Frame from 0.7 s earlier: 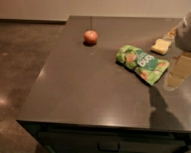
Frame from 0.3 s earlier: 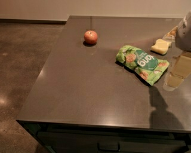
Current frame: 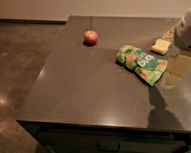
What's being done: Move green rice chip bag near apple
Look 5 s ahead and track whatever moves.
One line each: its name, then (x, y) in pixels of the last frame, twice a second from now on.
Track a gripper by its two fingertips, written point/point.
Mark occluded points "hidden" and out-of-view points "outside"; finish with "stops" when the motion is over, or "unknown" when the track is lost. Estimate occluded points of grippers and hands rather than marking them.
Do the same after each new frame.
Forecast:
green rice chip bag: (143, 63) (143, 63) (143, 63) (143, 63) (143, 63) (143, 63) (143, 63) (136, 60) (128, 53) (122, 48) (118, 46)
robot gripper: (165, 87)/(163, 38) (157, 83)/(159, 41) (149, 77)/(155, 43) (141, 72)/(152, 45) (135, 71)/(148, 48) (133, 71)/(146, 52) (134, 69)/(143, 55) (129, 63)/(134, 56) (123, 56)/(127, 50) (117, 51)/(121, 45) (114, 48)/(118, 43)

